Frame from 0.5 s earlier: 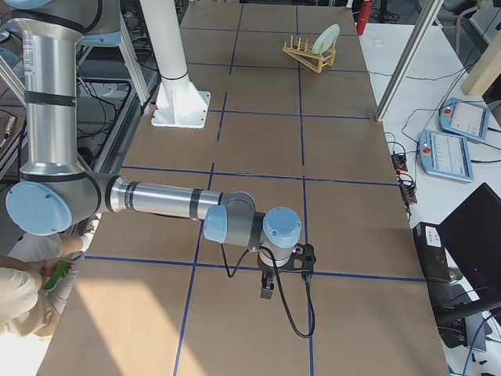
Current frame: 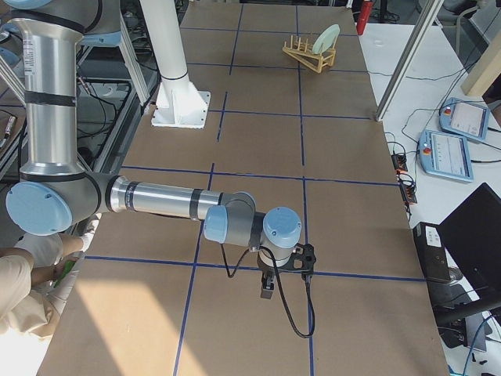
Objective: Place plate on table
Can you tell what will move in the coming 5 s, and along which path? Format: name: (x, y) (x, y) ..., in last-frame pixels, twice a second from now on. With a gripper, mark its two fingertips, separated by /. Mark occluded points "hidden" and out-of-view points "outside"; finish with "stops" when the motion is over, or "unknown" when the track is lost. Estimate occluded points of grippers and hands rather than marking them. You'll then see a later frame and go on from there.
pale green plate: (326, 39) (326, 39) (326, 39) (326, 39) (326, 39) (326, 38) (327, 36) (325, 38) (321, 43) (316, 48) (288, 64)
right gripper: outside outside outside outside (330, 26)/(342, 19) (332, 25)/(341, 20) (335, 23)/(340, 21) (335, 26)/(337, 25) (332, 34)/(334, 33) (328, 42)/(330, 42) (298, 68)/(301, 68)

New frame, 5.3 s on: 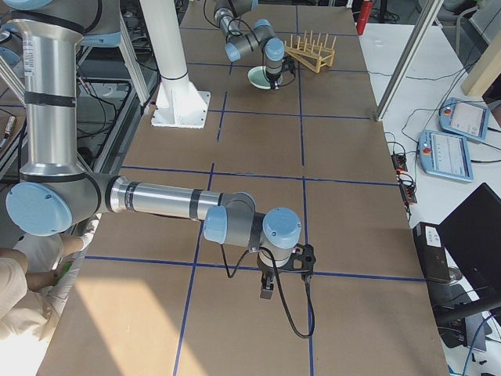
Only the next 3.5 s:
right gripper: (273, 89)/(276, 89) (286, 73)/(288, 73) (298, 57)/(300, 57) (307, 45)/(309, 46) outside outside outside outside

